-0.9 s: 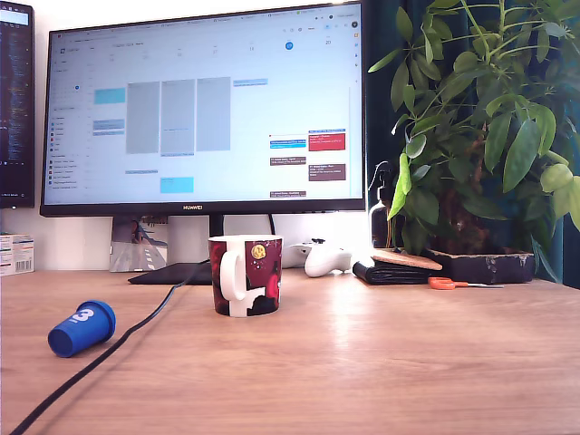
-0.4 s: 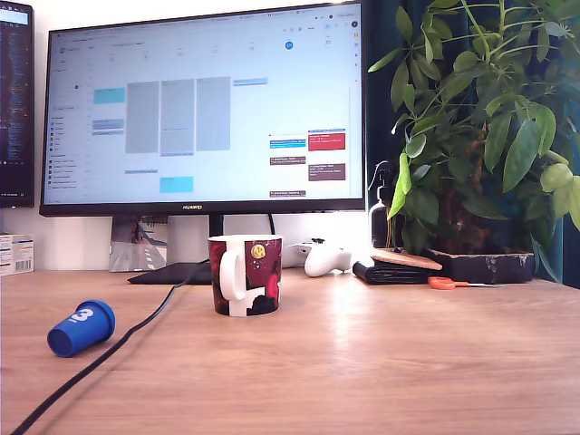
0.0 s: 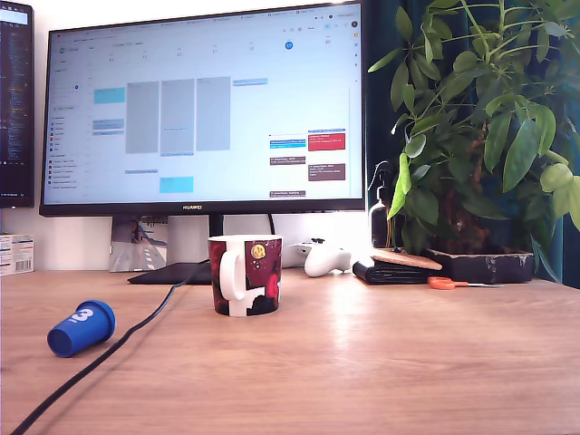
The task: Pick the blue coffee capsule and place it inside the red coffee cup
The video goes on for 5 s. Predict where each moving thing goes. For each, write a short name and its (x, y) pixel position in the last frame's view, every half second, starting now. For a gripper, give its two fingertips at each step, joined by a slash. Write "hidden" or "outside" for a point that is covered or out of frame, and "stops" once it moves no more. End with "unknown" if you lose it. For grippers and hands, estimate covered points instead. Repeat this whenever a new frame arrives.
blue coffee capsule: (82, 328) (82, 328) (82, 328) (82, 328) (82, 328) (118, 266) (158, 194) (179, 156) hidden hidden hidden
gripper: outside (31, 191)/(42, 180) (55, 263)/(101, 248) (42, 338)/(117, 326) (68, 339)/(114, 332) (96, 329)/(119, 325) (165, 184)/(184, 179) (204, 191)/(221, 185) (247, 201)/(263, 195) (237, 230)/(259, 222) (240, 203)/(260, 196)

